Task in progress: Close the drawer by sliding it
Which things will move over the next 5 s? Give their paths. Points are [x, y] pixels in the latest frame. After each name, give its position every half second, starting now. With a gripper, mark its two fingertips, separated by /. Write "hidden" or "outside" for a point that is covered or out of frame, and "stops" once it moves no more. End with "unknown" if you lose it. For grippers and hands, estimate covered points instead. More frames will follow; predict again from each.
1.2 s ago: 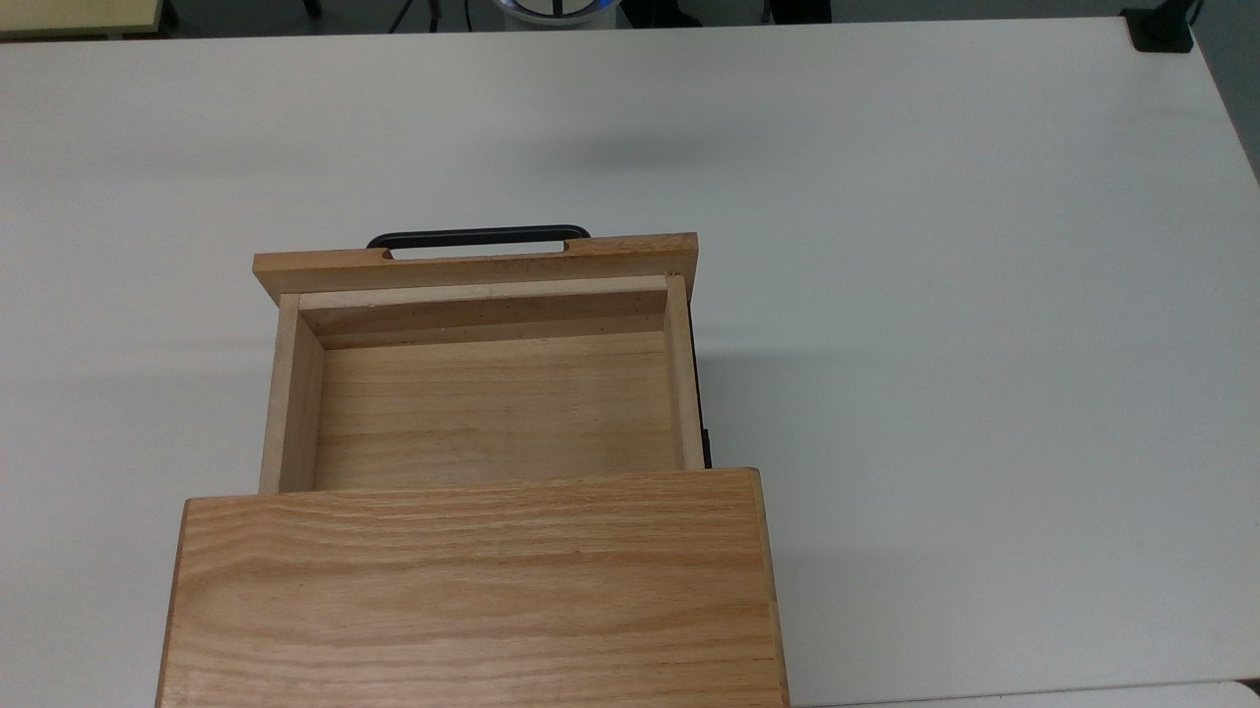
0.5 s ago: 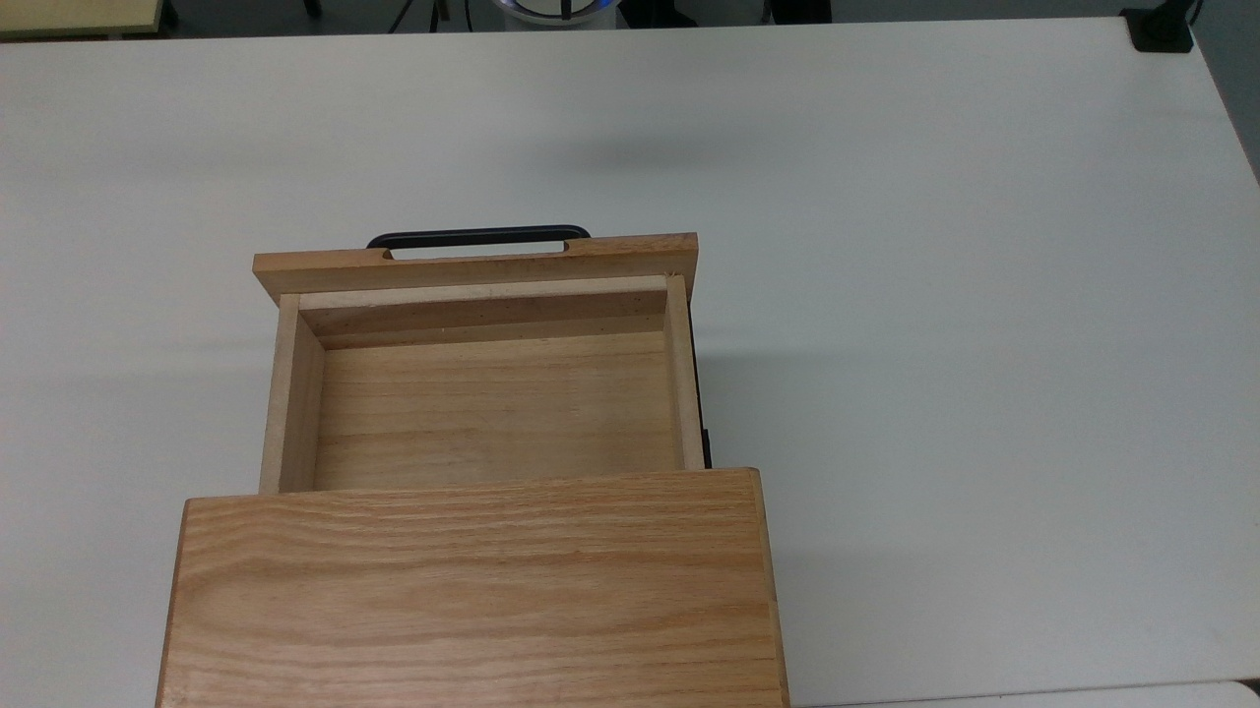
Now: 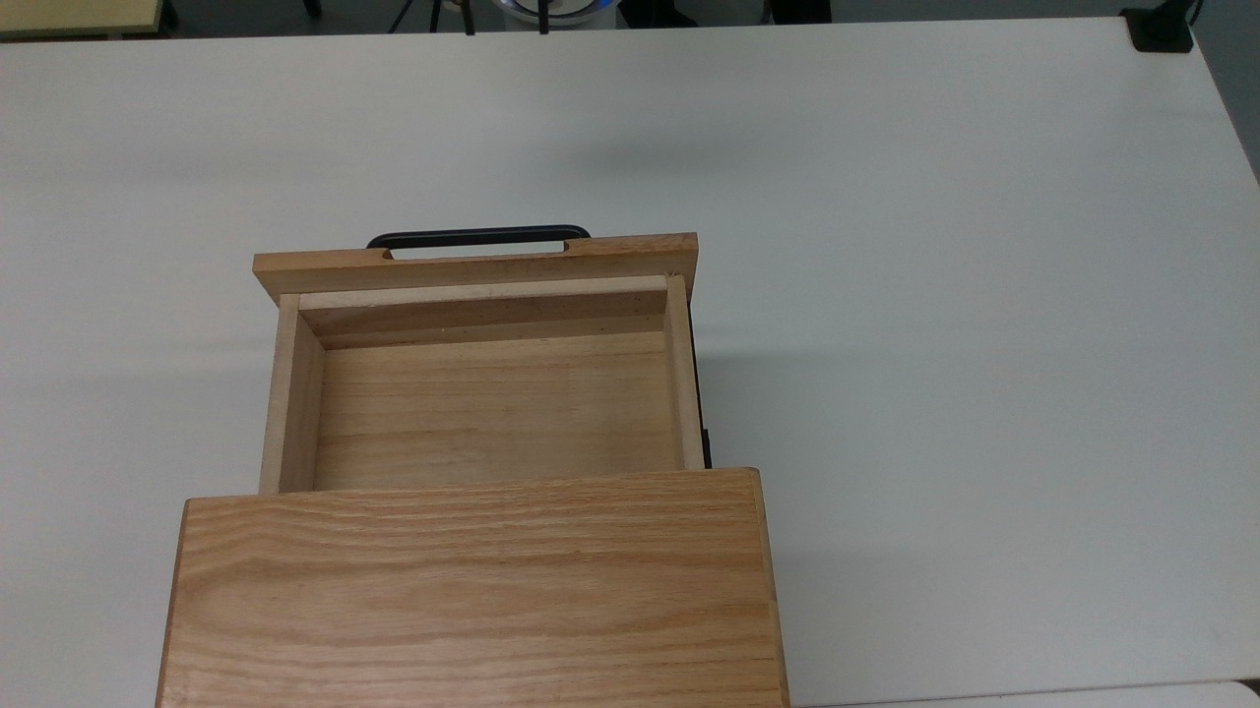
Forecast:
wooden drawer with black handle: [484, 384] [484, 384] [484, 384] [484, 391] [482, 501] [480, 629] stops
gripper: [476, 33]/[543, 32] [505, 90]/[508, 90] [484, 187]/[486, 187] [489, 269]/[491, 269] [479, 361]/[480, 361] [459, 479]/[461, 479] [458, 488]/[460, 488] [489, 445]/[490, 445] [487, 239]/[488, 239] [494, 80]/[496, 80] [480, 46]/[509, 47]

